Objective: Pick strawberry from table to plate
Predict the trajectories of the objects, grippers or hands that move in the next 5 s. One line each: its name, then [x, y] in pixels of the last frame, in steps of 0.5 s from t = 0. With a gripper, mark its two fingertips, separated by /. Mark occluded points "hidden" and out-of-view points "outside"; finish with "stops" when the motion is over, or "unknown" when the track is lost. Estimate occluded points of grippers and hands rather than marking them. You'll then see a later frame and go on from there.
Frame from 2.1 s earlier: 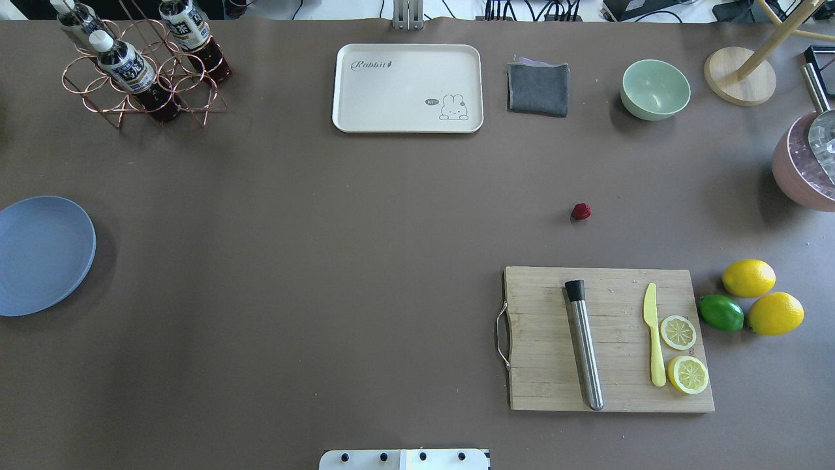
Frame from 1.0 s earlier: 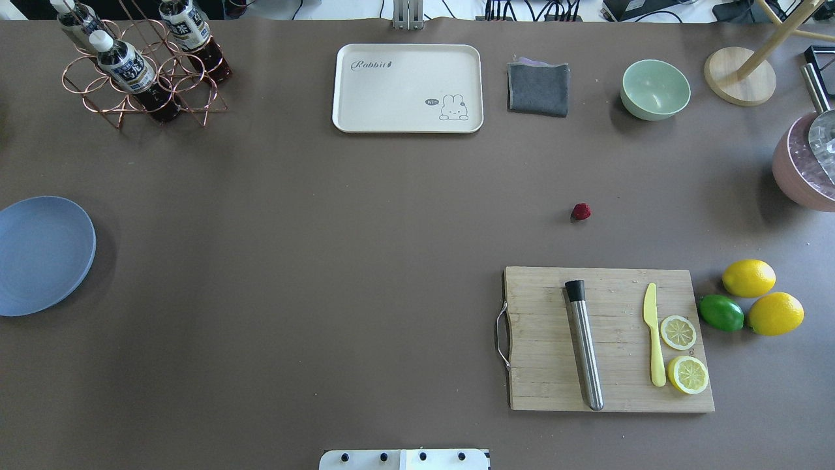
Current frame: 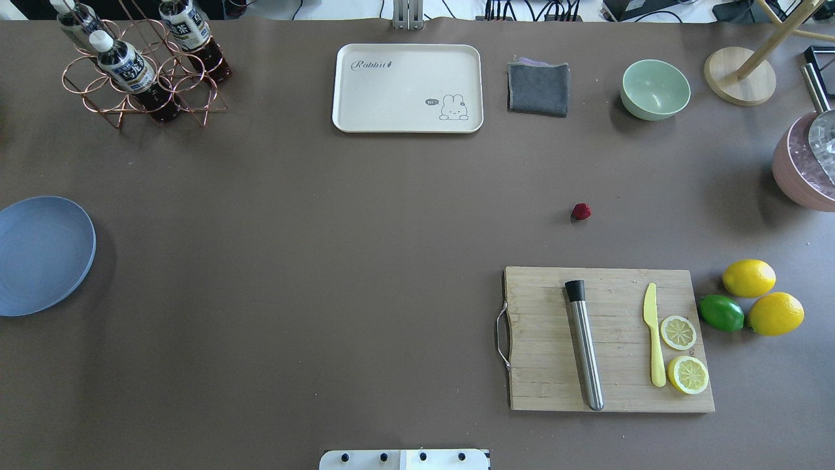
blue plate: [31, 256] [31, 256] [31, 256] [31, 256] [31, 256] [31, 256] [47, 243] [81, 217] [115, 190] [185, 185] [304, 208]
robot's left gripper: outside outside outside outside outside outside/[8, 262] outside outside [48, 180]/[50, 179] [163, 189]/[166, 189] [282, 216]/[285, 215]
robot's right gripper: outside outside outside outside outside outside outside outside [818, 119]/outside [744, 129]/[795, 130] [688, 148]/[737, 152]

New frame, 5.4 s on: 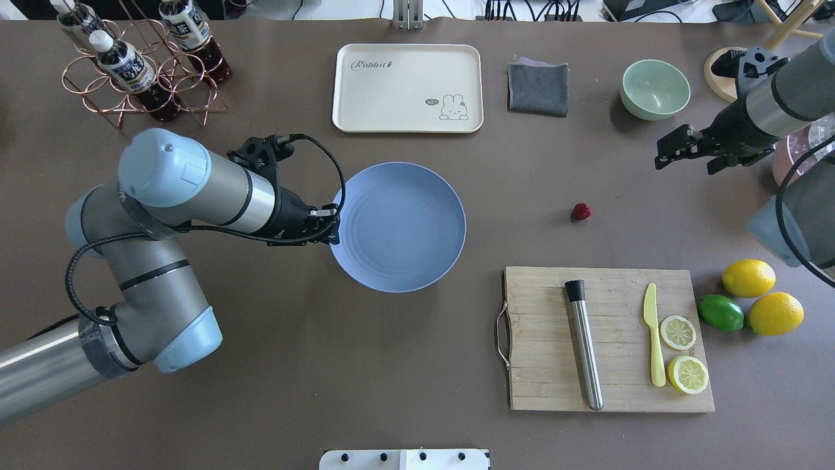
blue plate: [398, 227] [410, 254] [414, 271] [415, 276] stops
red strawberry: [581, 211] [581, 211] [581, 211] [581, 211] [581, 211] [581, 211] [580, 209] [578, 203] [551, 205] [503, 216] [454, 238]
robot's left gripper: [333, 239]/[336, 238] [351, 266]/[354, 265] [355, 281]/[357, 280] [350, 283]/[367, 279] [322, 254]/[366, 245] [313, 243]/[357, 234] [311, 243]/[354, 233] [310, 242]/[354, 232] [275, 214]/[319, 207] [181, 178]/[224, 182] [64, 145]/[110, 152]
robot's right gripper: [660, 164]/[708, 168] [616, 177]/[664, 183] [603, 186]/[651, 190] [586, 184]/[633, 188] [570, 188]/[614, 192] [563, 202]/[606, 204] [560, 206]/[599, 208] [569, 205]/[585, 206] [557, 190]/[573, 191] [506, 202]/[523, 203] [444, 233]/[461, 234]

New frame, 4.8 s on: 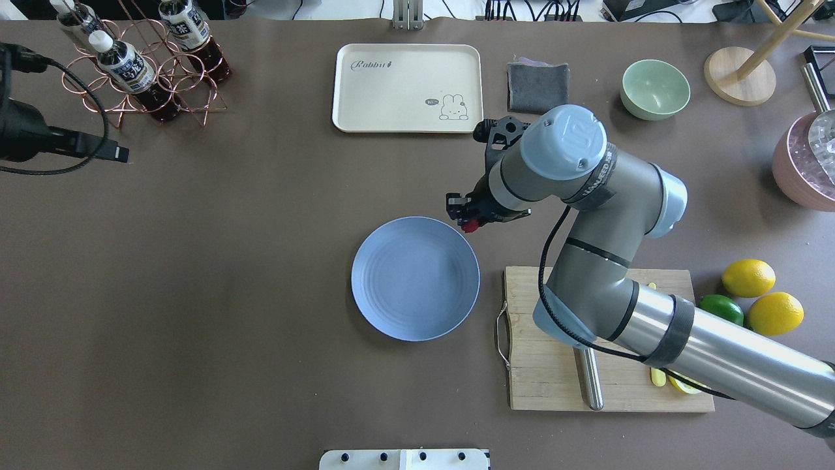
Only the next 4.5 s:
red strawberry: [470, 223] [429, 271] [416, 290] stops
robot's left gripper: [91, 152]/[137, 159] [20, 148]/[68, 157] outside/[38, 165] outside/[32, 170] outside/[27, 175] outside outside outside outside outside
robot's right gripper: [464, 218]/[481, 219] [415, 271]/[432, 270] [408, 289]/[425, 288] [407, 285]/[429, 283] [409, 260]/[458, 260] [505, 209]/[557, 209] [697, 163]/[747, 155] outside outside outside

